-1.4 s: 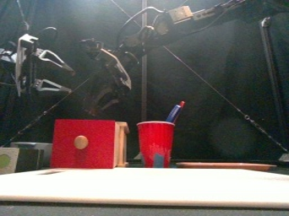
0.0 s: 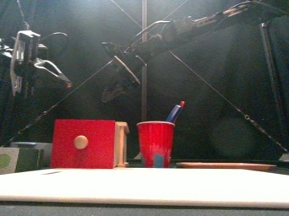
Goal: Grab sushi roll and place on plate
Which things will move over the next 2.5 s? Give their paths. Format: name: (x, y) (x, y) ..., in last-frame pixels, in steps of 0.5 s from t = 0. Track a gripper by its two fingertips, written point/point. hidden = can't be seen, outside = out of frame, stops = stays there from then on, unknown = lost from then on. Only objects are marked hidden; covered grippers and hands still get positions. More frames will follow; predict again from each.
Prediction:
left gripper: (71, 85)/(69, 87) (67, 91)/(65, 93) (67, 104)/(64, 106) (62, 123)/(58, 125) (65, 131)/(62, 133) (73, 133)/(70, 135)
right gripper: (102, 100)/(105, 102) (107, 113)/(110, 114) (111, 126)/(114, 128) (111, 130)/(115, 132) stops

